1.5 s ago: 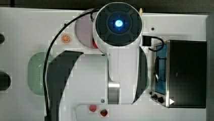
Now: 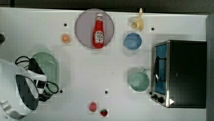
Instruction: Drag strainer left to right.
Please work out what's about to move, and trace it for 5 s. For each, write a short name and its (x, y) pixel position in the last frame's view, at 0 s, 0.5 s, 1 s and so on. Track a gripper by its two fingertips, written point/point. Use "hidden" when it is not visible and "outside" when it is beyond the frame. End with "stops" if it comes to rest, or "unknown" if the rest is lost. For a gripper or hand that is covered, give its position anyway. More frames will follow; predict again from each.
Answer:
green oval strainer: (43, 74) (43, 74) (47, 74) (51, 73) (53, 71) (61, 69) (75, 69) (88, 69) (105, 70) (117, 72) (118, 72)
gripper: (48, 94)/(39, 79) (42, 85)/(38, 69) (57, 80)/(56, 67) (61, 80)/(61, 67) (64, 78)/(64, 65) (73, 74)/(73, 61) (86, 75)/(87, 62) (96, 76)/(98, 63) (113, 77)/(114, 63) (126, 77)/(127, 64) (119, 80)/(117, 66)

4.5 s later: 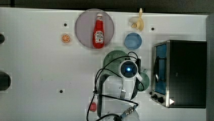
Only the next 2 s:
gripper: (125, 77)/(127, 64) (120, 80)/(117, 67) (118, 76)/(108, 60) (130, 92)/(113, 71) (135, 91)/(119, 70)

